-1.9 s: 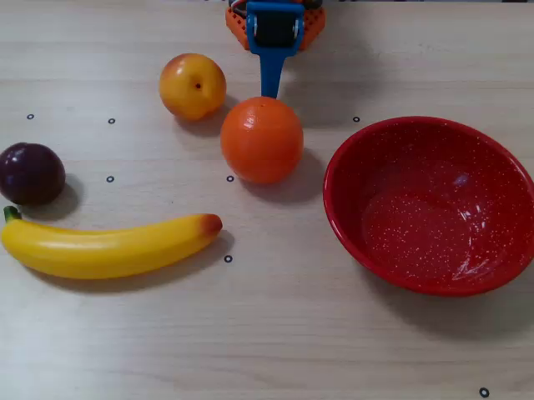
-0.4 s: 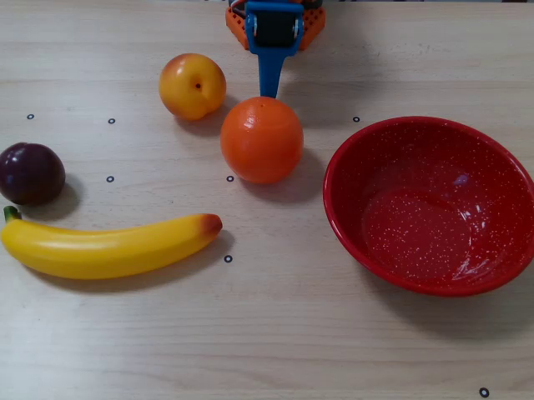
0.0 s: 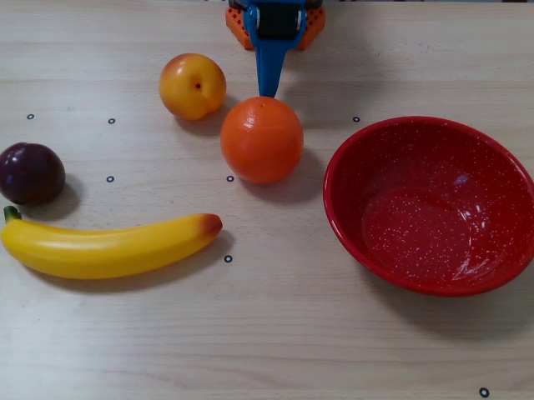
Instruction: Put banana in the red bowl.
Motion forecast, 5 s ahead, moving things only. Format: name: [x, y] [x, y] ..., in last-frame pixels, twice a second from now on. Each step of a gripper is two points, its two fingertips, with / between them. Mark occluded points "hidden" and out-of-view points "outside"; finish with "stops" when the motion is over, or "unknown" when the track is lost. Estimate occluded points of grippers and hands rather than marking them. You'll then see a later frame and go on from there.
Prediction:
blue robot gripper: [267, 99]/[267, 96] [264, 79]/[264, 76] [234, 51]/[235, 48] [180, 66]/[183, 61] [130, 105]/[135, 87] [127, 170]/[128, 138] [124, 235]/[120, 189] [129, 277]/[120, 215] [132, 296]/[119, 222] [127, 305]/[115, 226] [126, 306]/[114, 227]

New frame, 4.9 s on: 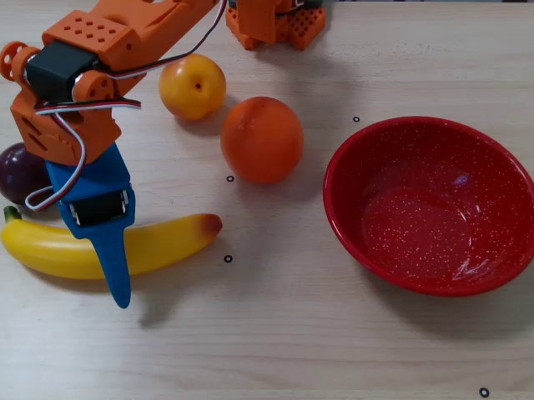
yellow banana: [108, 248] [108, 248] [108, 248] [108, 248] [107, 245] [103, 241] [102, 241] [106, 238] [115, 222] [123, 215] [124, 219]
dark purple plum: [31, 174] [31, 174] [31, 174] [31, 174] [31, 174] [31, 174] [31, 174] [31, 174] [37, 167] [42, 162] [42, 163]
blue robot gripper: [124, 308]/[113, 228] [137, 301]/[121, 222] [132, 300]/[121, 222] [128, 298]/[121, 222] [126, 290]/[121, 222] [127, 281]/[122, 223] [129, 279]/[123, 223] [136, 276]/[128, 220] [143, 261]/[135, 206] [149, 254]/[142, 199] [148, 260]/[143, 203]

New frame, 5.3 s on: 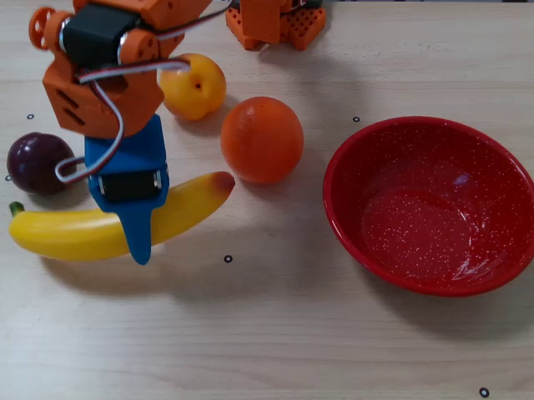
yellow banana: [119, 223] [101, 158] [130, 72] [170, 56] [282, 79] [358, 109] [381, 150] [398, 178] [408, 186] [450, 182] [440, 179]
blue robot gripper: [143, 264]/[139, 206] [128, 202]/[133, 148] [156, 109]/[157, 68] [216, 88]/[197, 56] [353, 88]/[308, 58] [440, 106]/[381, 78] [452, 153]/[397, 124] [462, 182]/[408, 154] [470, 185]/[410, 162] [501, 196]/[399, 172] [469, 193]/[398, 173]

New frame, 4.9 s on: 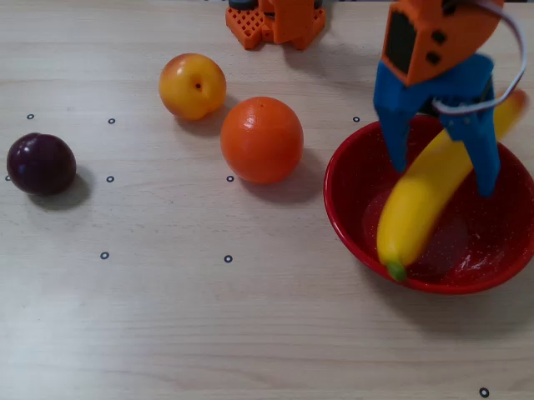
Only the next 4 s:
blue robot gripper: [486, 196]/[400, 172] [399, 179]/[390, 177] [340, 133]/[335, 132] [259, 45]/[257, 43] [259, 47]/[259, 44] [265, 86]/[265, 83] [269, 102]/[269, 98] stops

